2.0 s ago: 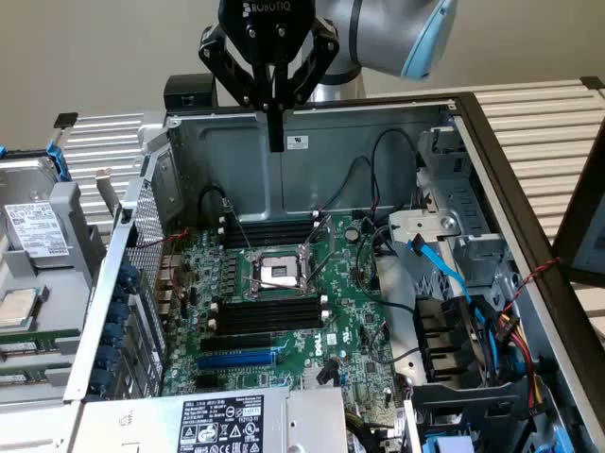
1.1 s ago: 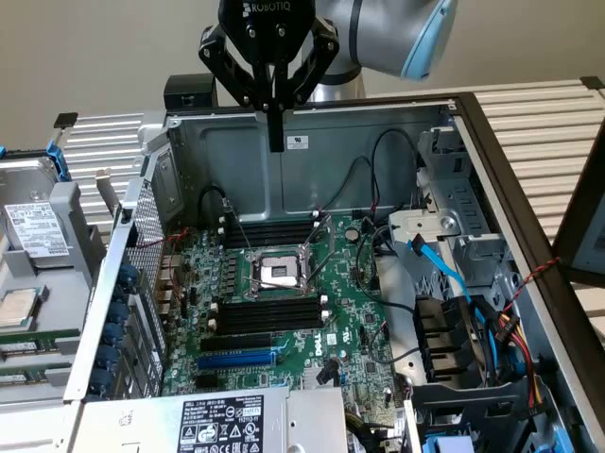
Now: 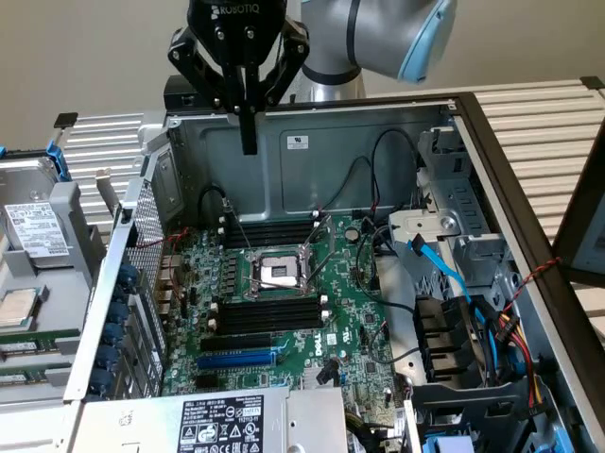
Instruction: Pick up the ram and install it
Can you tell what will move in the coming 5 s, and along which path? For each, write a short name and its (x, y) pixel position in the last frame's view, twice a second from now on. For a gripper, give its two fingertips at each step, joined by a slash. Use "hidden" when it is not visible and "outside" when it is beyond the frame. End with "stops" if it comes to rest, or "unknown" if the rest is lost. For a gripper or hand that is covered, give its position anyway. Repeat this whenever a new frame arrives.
black Robotiq gripper: (247, 154)/(254, 154) (224, 157)/(232, 157) (202, 159)/(210, 159) (180, 162)/(187, 161) (157, 167)/(164, 166) (133, 171)/(141, 170) (108, 178)/(116, 177) (85, 186)/(92, 185) (63, 195)/(71, 194) (43, 203)/(50, 202) (23, 211)/(30, 211)

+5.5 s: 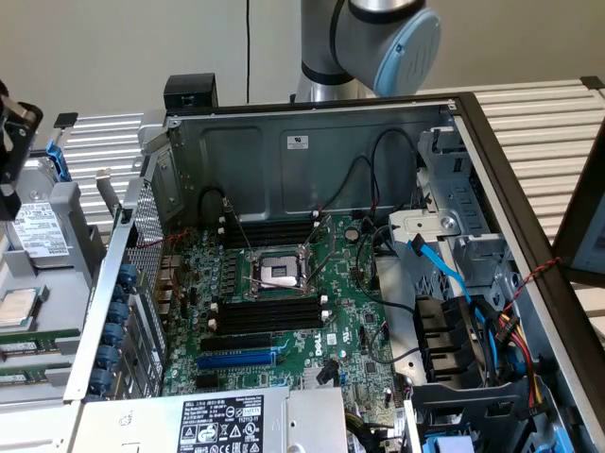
black Robotiq gripper: (3, 220)/(10, 219) (0, 228)/(0, 227) outside outside outside outside outside outside outside outside outside

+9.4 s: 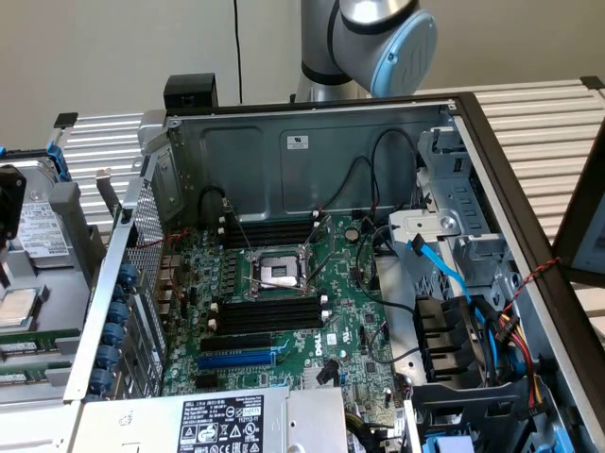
black Robotiq gripper: (0, 295)/(5, 285) (0, 298)/(6, 287) (0, 300)/(6, 288) (0, 301)/(7, 289) (0, 303)/(7, 290) (0, 305)/(7, 292) (0, 307)/(7, 293) (1, 310)/(8, 296) (3, 313)/(10, 299) (4, 319)/(12, 304) (5, 327)/(13, 313)

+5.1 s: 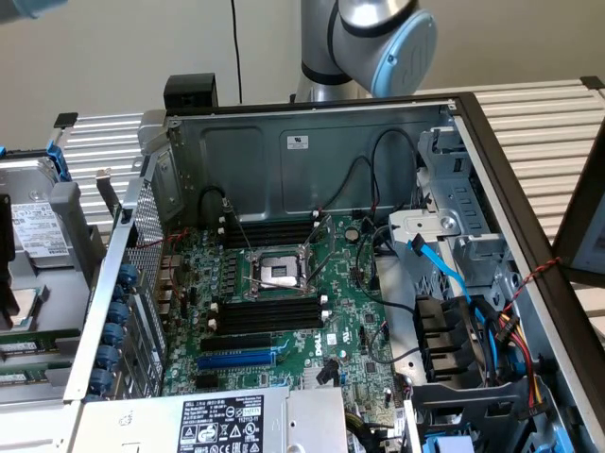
black Robotiq gripper: (6, 328)/(13, 314) (9, 335)/(16, 321) (12, 342)/(19, 328) (15, 349)/(22, 334) (19, 355)/(25, 341) (22, 358)/(28, 345) (25, 362)/(31, 348) (28, 366)/(33, 352) (30, 369)/(35, 356) stops

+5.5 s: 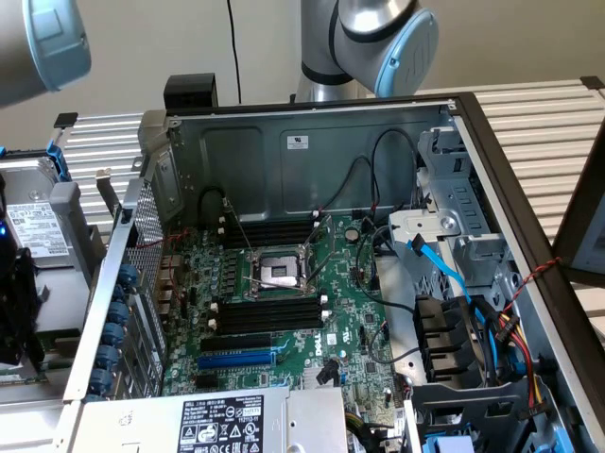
green RAM stick: (13, 376) (13, 375) (13, 375) (13, 375) (13, 375) (12, 370) (11, 363) (9, 347) (6, 330) (4, 313) (2, 300)
black Robotiq gripper: (32, 374)/(37, 360) (32, 373)/(36, 362) (32, 372)/(36, 363) (32, 372)/(35, 364) (32, 371)/(34, 365) (30, 366)/(32, 361) (26, 360)/(28, 355) outside outside outside outside

